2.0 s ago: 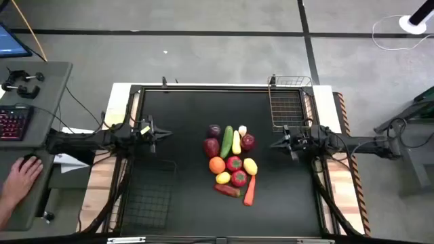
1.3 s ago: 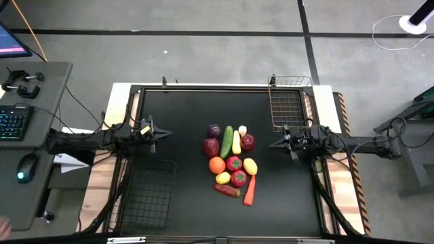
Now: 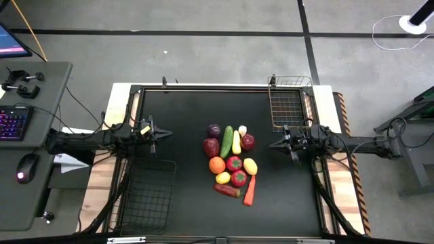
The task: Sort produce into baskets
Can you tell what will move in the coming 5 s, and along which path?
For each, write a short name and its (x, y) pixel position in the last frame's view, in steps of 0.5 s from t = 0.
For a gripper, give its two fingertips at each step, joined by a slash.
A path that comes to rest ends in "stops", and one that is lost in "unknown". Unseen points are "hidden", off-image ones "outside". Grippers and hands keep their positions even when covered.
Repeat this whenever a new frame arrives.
orange carrot: (250, 191) (250, 191) (250, 191) (250, 191) (250, 191) (250, 191) (250, 191) (249, 191) (252, 171) (300, 95) (287, 116)
right gripper: (269, 145)/(269, 147) (269, 145)/(269, 147) (270, 144)/(270, 146) (279, 157)/(280, 160) (256, 173)/(260, 179) (240, 184)/(253, 190) (241, 186)/(256, 190) (245, 188)/(254, 190) (250, 167)/(258, 171) (296, 96)/(302, 101) (287, 94)/(290, 102)

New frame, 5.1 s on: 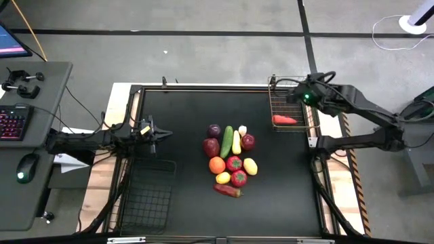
pale yellow pear: (250, 166) (250, 166) (250, 166) hidden hidden hidden (211, 161) (168, 173) (149, 187) (142, 196) (143, 197)
right gripper: (285, 94)/(288, 102) (266, 123)/(274, 130) (247, 152)/(260, 158) (243, 162)/(258, 168) (243, 163)/(258, 169) (242, 159)/(253, 166) (210, 156)/(215, 168) (170, 165)/(170, 180) (155, 170)/(155, 187) (169, 159)/(171, 176) (198, 144)/(204, 158)

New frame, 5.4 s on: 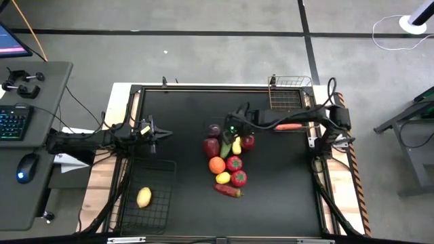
green cucumber: (227, 142) (227, 142) (227, 142) (228, 140) (229, 136) (267, 118) (292, 109) (296, 111) (294, 111) (292, 111) (289, 110)
right gripper: (222, 133)/(231, 143) (221, 133)/(233, 138) (222, 136)/(234, 139) (223, 135)/(233, 137) (224, 129)/(234, 130) (263, 111)/(273, 114) (281, 100)/(291, 105) (267, 99)/(278, 106) (253, 118)/(265, 124) (239, 136)/(252, 143) (241, 140)/(256, 147)

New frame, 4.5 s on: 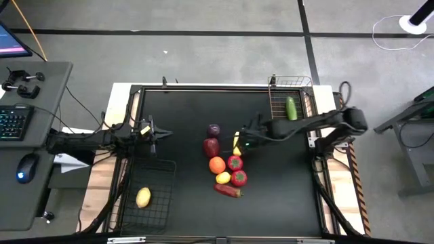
dark red pomegranate: hidden hidden hidden hidden (172, 173) (173, 172) (158, 190) (156, 206) (156, 213) stops
right gripper: (239, 136)/(252, 143) (241, 140)/(256, 147) (241, 141)/(255, 147) (225, 137)/(235, 145) (181, 161)/(185, 170) (174, 164)/(175, 175) (159, 161)/(161, 180) (178, 147)/(183, 162) (213, 138)/(223, 144) (229, 139)/(243, 140) (232, 143)/(243, 142)

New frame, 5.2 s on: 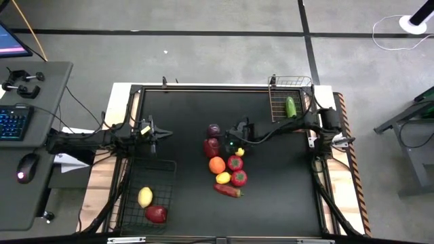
yellow corn cob: (238, 144) (241, 134) (286, 103) (285, 115) hidden hidden (285, 115) (285, 115) hidden hidden hidden
right gripper: (233, 144)/(242, 142) (237, 134)/(245, 132) (281, 104)/(290, 103) (278, 104)/(291, 102) (251, 116)/(264, 117) (245, 123)/(259, 126) (247, 129)/(260, 132) (248, 130)/(258, 132) (257, 116)/(266, 119) (280, 113)/(288, 115) (272, 119)/(278, 125)

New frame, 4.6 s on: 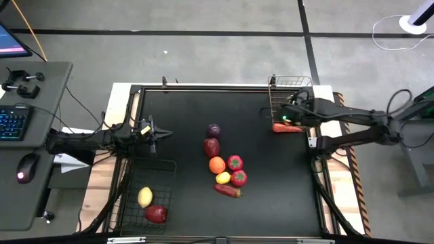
right gripper: (285, 113)/(294, 115) (268, 120)/(274, 128) (250, 135)/(255, 145) (232, 158)/(243, 168) (227, 157)/(240, 167) (227, 157)/(241, 167) (228, 159)/(241, 167) (244, 143)/(257, 151) (264, 123)/(276, 131) (276, 109)/(287, 117) (273, 103)/(284, 111)

